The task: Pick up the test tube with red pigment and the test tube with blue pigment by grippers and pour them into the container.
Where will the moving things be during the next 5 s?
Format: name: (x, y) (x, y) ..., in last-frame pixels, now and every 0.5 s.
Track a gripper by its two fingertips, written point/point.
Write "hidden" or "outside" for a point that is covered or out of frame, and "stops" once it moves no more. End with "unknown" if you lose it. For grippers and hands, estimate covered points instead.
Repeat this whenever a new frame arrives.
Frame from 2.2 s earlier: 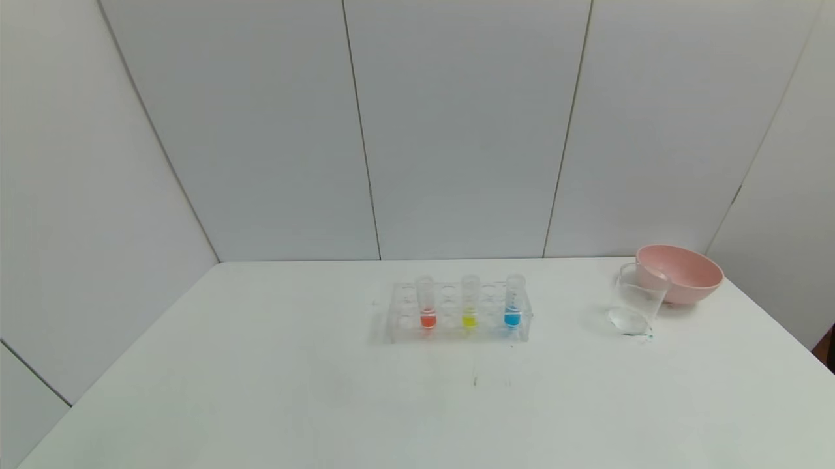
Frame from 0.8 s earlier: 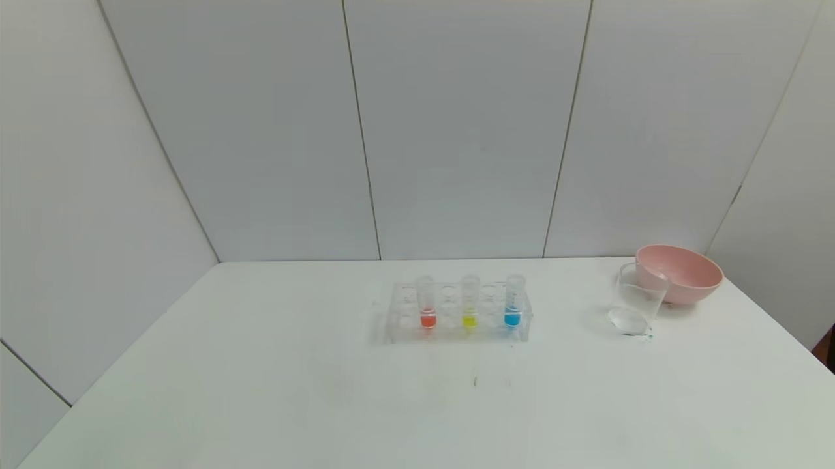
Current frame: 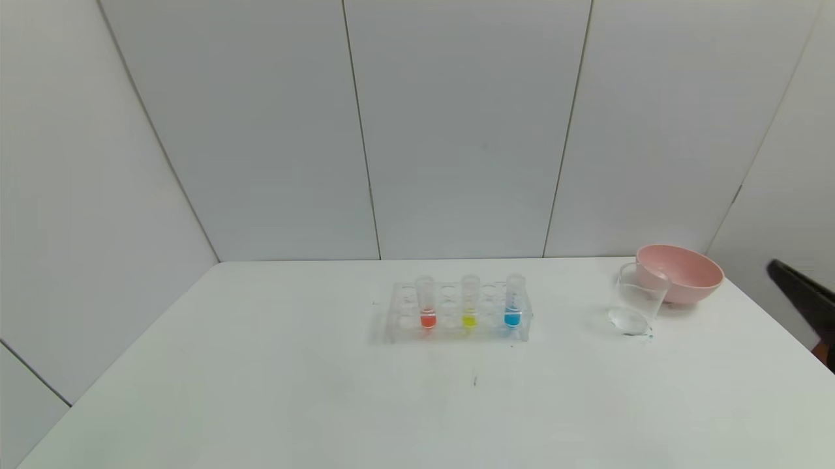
robot's right gripper: (769, 267)/outside (560, 303)/(627, 289) (478, 377)/(551, 352) (434, 373)/(504, 352) (400, 338)/(462, 317) (393, 301)/(449, 286) (394, 290)/(447, 277) (410, 284)/(440, 277) (415, 282)/(430, 279) (414, 263)/(428, 259) (416, 234)/(432, 230)

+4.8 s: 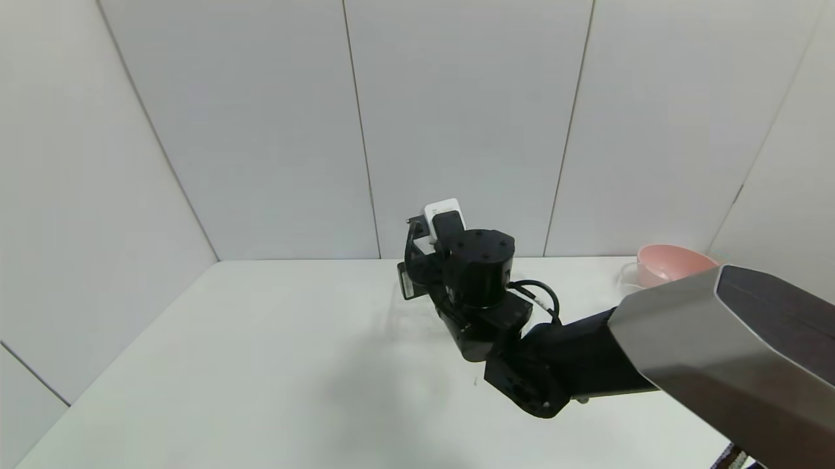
test tube with red pigment: hidden hidden (498, 311) (659, 297) (733, 277) (723, 258) (711, 250) (703, 258) (712, 256) stops
robot's right gripper: (414, 242)/(430, 238) (417, 238)/(434, 233) (488, 285)/(502, 276) (666, 274)/(674, 266) (736, 244)/(743, 236) (716, 234)/(725, 226) (682, 234)/(689, 224) (680, 255)/(682, 242) (694, 260)/(694, 247) (688, 259)/(687, 245) (686, 264)/(684, 250)

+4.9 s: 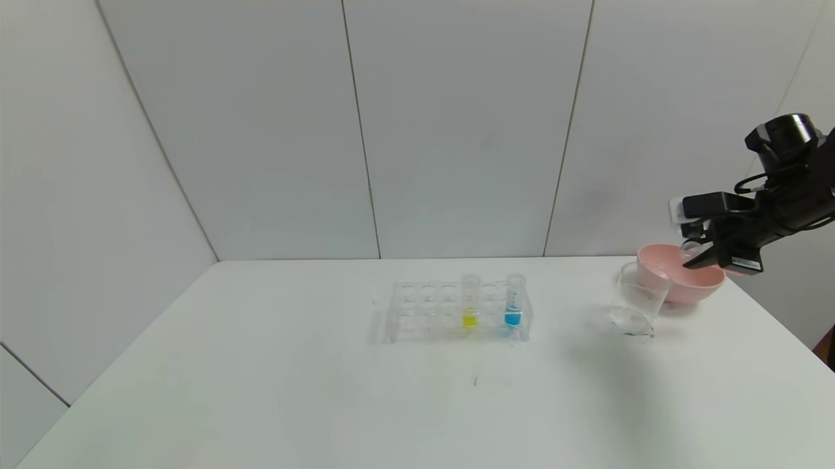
test tube with red pigment: (715, 259) (713, 258) (710, 256) (707, 251) (693, 251) (685, 235) (680, 212) (696, 198) (706, 205) (696, 213) (686, 222)
robot's right gripper: (687, 264)/(685, 250) (684, 267)/(681, 253) (685, 267)/(680, 253) (683, 265)/(676, 251) (674, 261)/(666, 248) (663, 261)/(658, 246) (639, 213)/(642, 204) (687, 179)/(692, 174) (699, 184)/(706, 182) (694, 188)/(702, 186) (684, 194)/(694, 193)

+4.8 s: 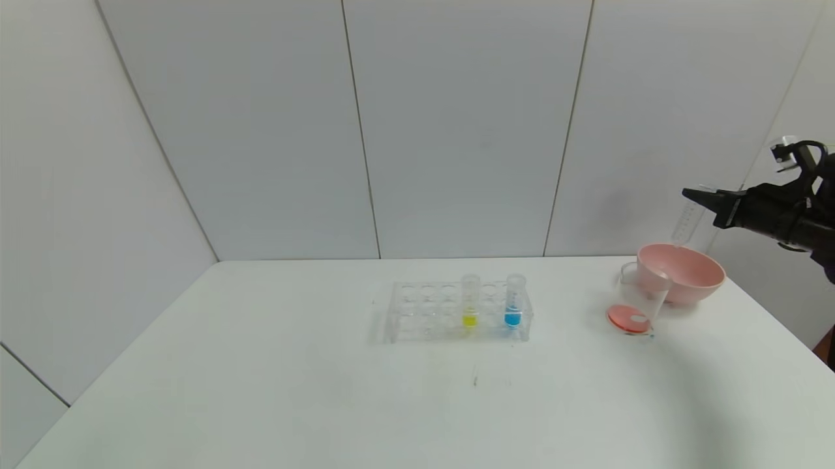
test tube with red pigment: (690, 218) (679, 229) (672, 250) (665, 271) (665, 271) hidden (665, 271) stops
robot's right gripper: (687, 192)/(697, 191) (678, 203)/(687, 202) (673, 210)/(696, 208) (661, 204)/(695, 201) (612, 222)/(656, 218) (576, 263)/(635, 262) (515, 311)/(576, 307) (500, 312)/(558, 309) (495, 293)/(550, 290) (494, 282)/(546, 279) (502, 283)/(536, 281)

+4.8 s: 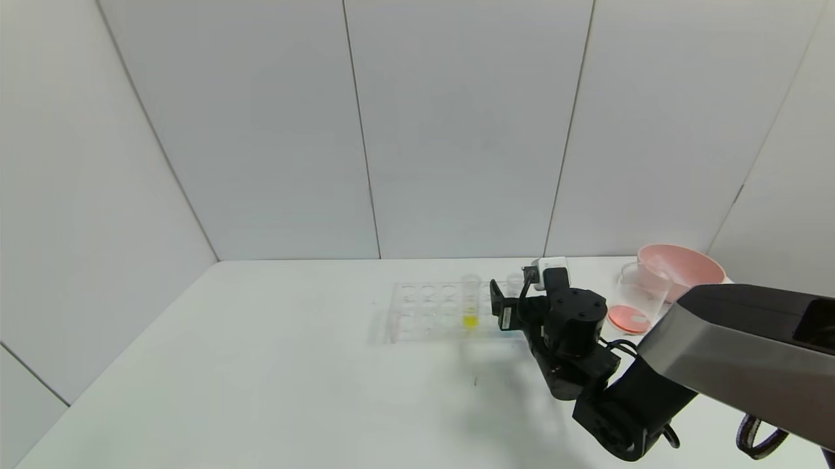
test tube with blue pigment: (514, 304) (516, 299) (519, 293) (525, 273) (541, 272) (633, 289) (746, 286) (767, 273) (735, 257) (717, 255) (717, 254)
robot's right gripper: (495, 283)/(544, 281) (510, 282)/(525, 282) (511, 273)/(526, 271) (513, 249)/(529, 246) (521, 247)/(538, 244) (617, 274)/(630, 268) (731, 263)/(743, 257) (749, 255)/(760, 247) (714, 242)/(724, 234) (692, 250)/(697, 239) (697, 252)/(700, 240)

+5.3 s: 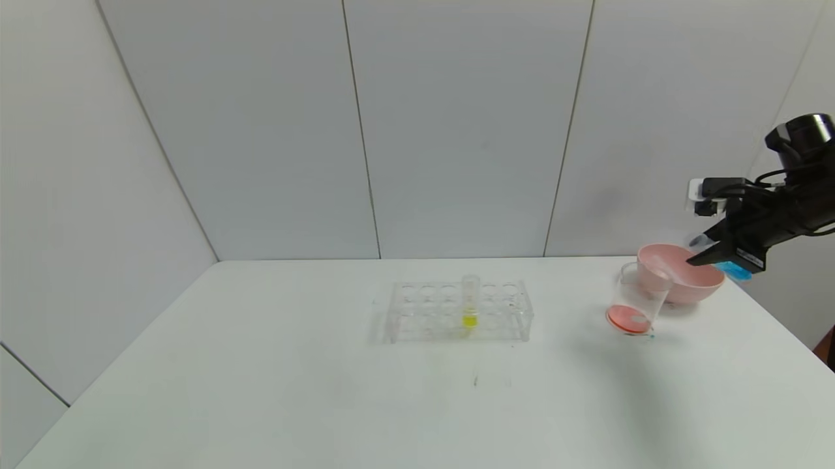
test tube with blue pigment: (719, 259) (724, 267) (729, 266) (733, 264) (731, 261) (729, 258) (727, 255) (715, 241) (687, 206) (659, 171) (658, 170)
robot's right gripper: (693, 260)/(695, 247) (693, 272)/(693, 258) (702, 275)/(701, 260) (704, 273)/(701, 257) (703, 271)/(699, 255) (709, 268)/(704, 253) (703, 268)/(697, 252) (696, 267)/(690, 251) (677, 251)/(676, 235) (632, 161)/(643, 153) (637, 149)/(651, 147)

